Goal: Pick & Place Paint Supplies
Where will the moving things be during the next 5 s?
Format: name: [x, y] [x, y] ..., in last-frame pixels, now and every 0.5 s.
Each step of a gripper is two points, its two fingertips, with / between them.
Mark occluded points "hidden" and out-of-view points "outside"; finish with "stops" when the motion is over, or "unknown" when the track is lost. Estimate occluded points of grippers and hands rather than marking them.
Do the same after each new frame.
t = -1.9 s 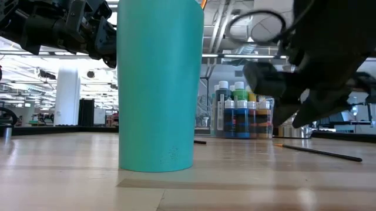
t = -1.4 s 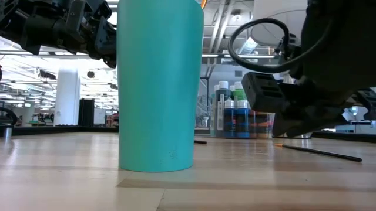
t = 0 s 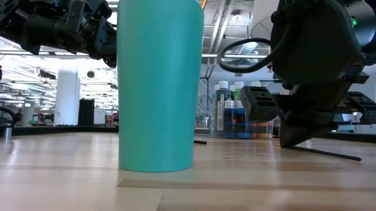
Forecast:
black paintbrush with orange bristles: [318, 152] [318, 144] [317, 137] [298, 105] [280, 74] [251, 33] [248, 2] [262, 1] hidden hidden hidden
robot's left gripper: [147, 48]/[145, 43] [147, 48]/[145, 43] [147, 48]/[145, 43] [147, 48]/[145, 43] [147, 48]/[145, 43] [147, 48]/[145, 43] [148, 51]/[146, 46] [149, 53]/[147, 49] [149, 57]/[147, 53] [149, 60]/[146, 56] [147, 68]/[145, 64]
robot's right gripper: [287, 152]/[288, 152] [287, 144]/[287, 144] [276, 126]/[276, 126] [264, 103]/[264, 103] [245, 67]/[245, 67] [225, 25]/[225, 25] outside outside outside outside outside

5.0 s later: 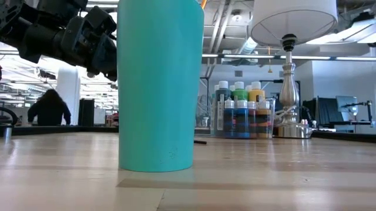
robot's left gripper: [147, 68]/[145, 64] [148, 69]/[146, 65] [148, 69]/[145, 65] [148, 69]/[145, 65] [148, 69]/[145, 65] [148, 69]/[145, 66] [143, 56]/[137, 50] stops

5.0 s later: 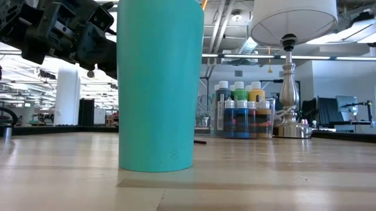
robot's right gripper: outside outside outside/[129, 3] outside/[131, 4] outside outside outside outside outside outside [138, 7]/[143, 10]

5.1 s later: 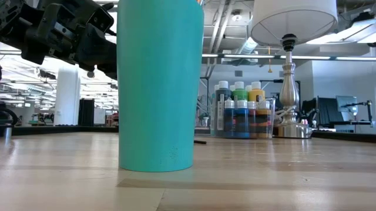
robot's left gripper: [142, 59]/[136, 53] [142, 59]/[136, 53] [142, 59]/[136, 53] [141, 63]/[135, 57] [142, 73]/[136, 68] [148, 87]/[145, 84] [131, 107]/[129, 105] [134, 102]/[132, 101] [136, 100]/[135, 99] [144, 88]/[143, 86] [179, 88]/[177, 86]
robot's right gripper: [136, 7]/[144, 11] outside outside outside outside outside outside [158, 14]/[150, 36] [148, 25]/[147, 42] [195, 28]/[193, 44] [216, 84]/[218, 93]

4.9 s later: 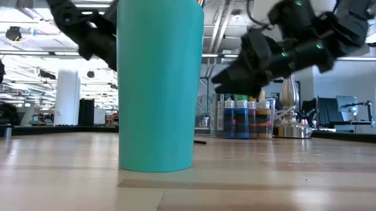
black paintbrush with silver ferrule: [181, 140] [181, 140] [181, 140] [182, 140] [198, 139] [217, 138] [219, 139] [221, 139] stops
robot's left gripper: [176, 84]/[173, 82] [179, 114]/[179, 113] [177, 110]/[177, 109] [165, 121]/[165, 121] [146, 131]/[146, 131] [172, 93]/[173, 91] [169, 105]/[170, 104] [156, 102]/[156, 100] [173, 110]/[172, 108] [169, 113]/[169, 112] [160, 116]/[160, 115]
robot's right gripper: [211, 80]/[214, 89] [224, 85]/[225, 93] [224, 89]/[225, 97] [224, 89]/[225, 97] [224, 91]/[226, 98] [226, 97]/[228, 103] [227, 99]/[229, 105] [227, 100]/[230, 106] [228, 102]/[231, 108] stops

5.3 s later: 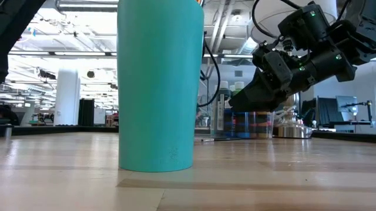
robot's left gripper: [159, 120]/[159, 119] [157, 120]/[157, 119] [145, 131]/[145, 131] [134, 130]/[133, 129] [128, 128]/[126, 127] [116, 123]/[114, 123] [140, 115]/[138, 115] [150, 131]/[147, 131] [150, 132]/[147, 132] [156, 116]/[155, 116] [221, 39]/[222, 38]

